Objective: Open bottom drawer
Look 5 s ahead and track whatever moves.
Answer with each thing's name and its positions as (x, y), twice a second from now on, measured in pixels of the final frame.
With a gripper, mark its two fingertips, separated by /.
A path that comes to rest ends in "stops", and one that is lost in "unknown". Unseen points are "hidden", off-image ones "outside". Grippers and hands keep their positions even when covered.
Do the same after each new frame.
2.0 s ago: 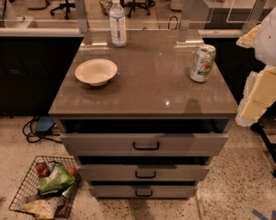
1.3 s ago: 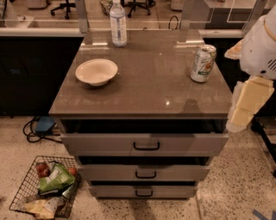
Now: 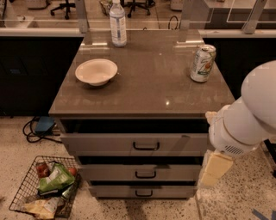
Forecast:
robot gripper with yellow fingers: (207, 115)/(205, 185) (193, 129)/(197, 195) (187, 132)/(193, 198) (180, 148)/(183, 214) (172, 160)/(175, 218) (164, 169)/(167, 218) (155, 178)/(159, 218) (158, 179)/(161, 218) (162, 179)/(163, 218) (158, 184)/(159, 218) (152, 191)/(152, 218)

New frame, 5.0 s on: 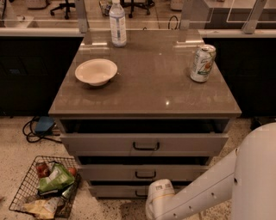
robot gripper with yellow fingers: (152, 191)/(152, 218) (151, 191)/(152, 218) (149, 190)/(150, 218) (147, 192)/(147, 218) (145, 191)/(146, 218) (144, 189)/(145, 218) (144, 186)/(144, 218) stops

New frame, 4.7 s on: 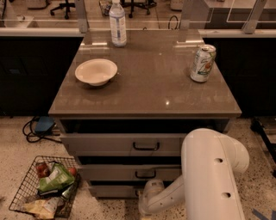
gray drawer with black handle: (143, 190) (143, 190) (143, 190) (143, 190) (143, 190) (143, 190) (143, 190) (143, 190) (143, 190) (143, 193) (143, 196)
robot gripper with yellow fingers: (145, 186)/(145, 218) (144, 186)/(145, 218) (143, 186)/(144, 218) (143, 185)/(144, 218) (144, 185)/(146, 218) (145, 185)/(146, 218) (145, 184)/(146, 218) (144, 186)/(145, 215) (144, 192)/(144, 201) (144, 197)/(144, 204) (144, 202)/(144, 206)

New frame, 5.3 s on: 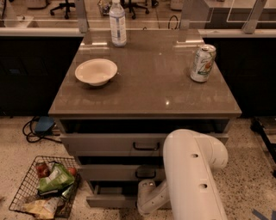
gray drawer with black handle: (143, 196) (143, 197) (143, 198) (143, 200) (143, 201) (143, 202) (143, 204) (143, 205) (143, 207) stops
robot gripper with yellow fingers: (144, 202)/(144, 206) (144, 205)/(144, 209) (144, 207)/(144, 211) (144, 209)/(144, 213) (144, 211)/(144, 215) (144, 214)/(144, 218) (144, 217)/(144, 218) (143, 218)/(144, 218) stops

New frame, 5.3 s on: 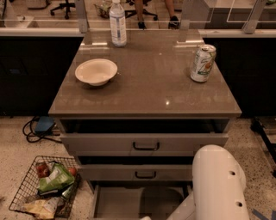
gray drawer with black handle: (143, 210) (143, 210) (143, 210) (143, 207) (143, 205) stops
robot gripper with yellow fingers: (142, 218)/(143, 218) (142, 218)/(143, 218) (142, 218)/(143, 218) (146, 212)/(145, 218) (149, 204)/(148, 218) (153, 195)/(152, 218) (158, 188)/(157, 218) (158, 195)/(157, 218) (157, 205)/(157, 210) (161, 205)/(161, 209) (169, 199)/(169, 203)

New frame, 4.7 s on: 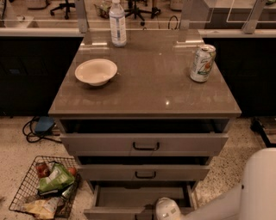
robot gripper with yellow fingers: (162, 205)/(162, 208) (169, 198)/(170, 202) (171, 194)/(172, 198) (170, 196)/(171, 200) (169, 199)/(170, 202) (168, 200)/(169, 204) (166, 201)/(167, 205) (165, 201)/(166, 205) (166, 202)/(167, 205) (168, 204)/(169, 207) (170, 208)/(171, 212)

